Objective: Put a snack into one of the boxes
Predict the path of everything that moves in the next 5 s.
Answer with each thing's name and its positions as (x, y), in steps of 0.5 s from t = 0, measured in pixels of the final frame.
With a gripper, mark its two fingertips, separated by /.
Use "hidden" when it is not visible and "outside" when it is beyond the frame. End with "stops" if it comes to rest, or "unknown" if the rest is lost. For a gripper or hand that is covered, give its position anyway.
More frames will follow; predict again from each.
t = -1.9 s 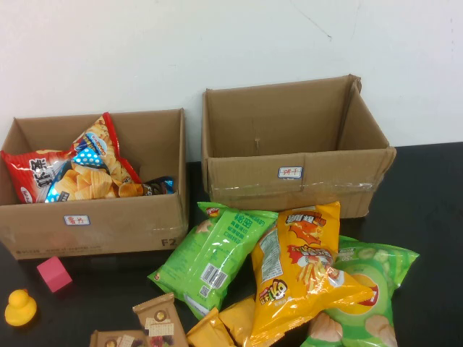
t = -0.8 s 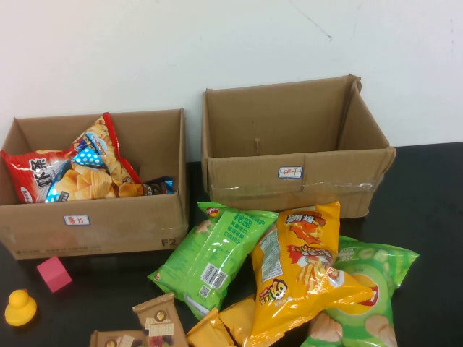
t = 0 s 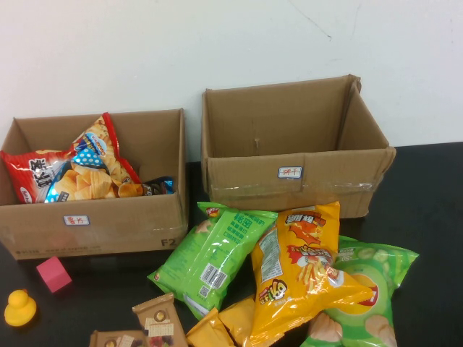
brown wafer packet: (162, 327) (162, 327) (162, 327) (162, 327) (162, 327) (162, 327) (163, 330) (168, 303) (175, 255) (196, 208) (274, 161)
robot's right gripper: outside outside outside (370, 253)/(374, 247) (279, 253)/(311, 224) (165, 287)/(196, 249) (124, 304)/(160, 275) (121, 322)/(159, 299) (125, 309)/(146, 295) (142, 140)/(162, 118) (239, 52)/(272, 36)

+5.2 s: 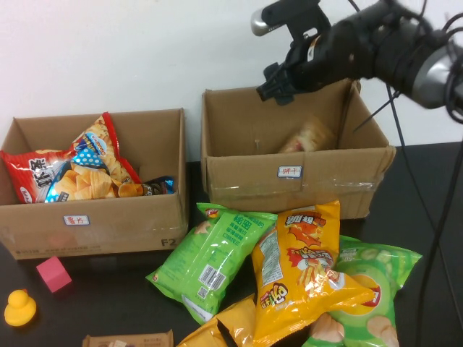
brown wafer packet: (305, 142) (320, 149) stops
small yellow snack packet: hidden hidden hidden hidden hidden hidden (116, 202) (212, 163) hidden hidden hidden
robot's right gripper: (254, 62)/(282, 49) (198, 136)/(198, 135) (133, 294)/(133, 290) outside/(105, 326) outside/(82, 329) outside/(93, 346) (84, 277)/(87, 271) (213, 71)/(217, 65) (277, 74)/(290, 67) (305, 5)/(305, 5) (413, 90)/(413, 90)

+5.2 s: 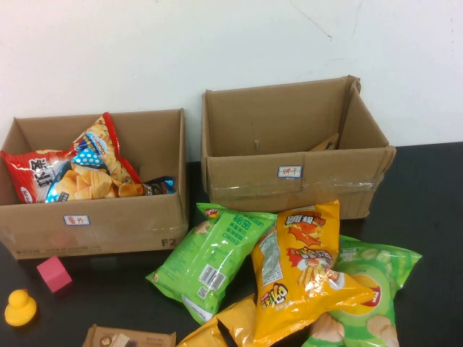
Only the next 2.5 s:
robot's right gripper: (460, 122)/(460, 122) outside outside outside stops

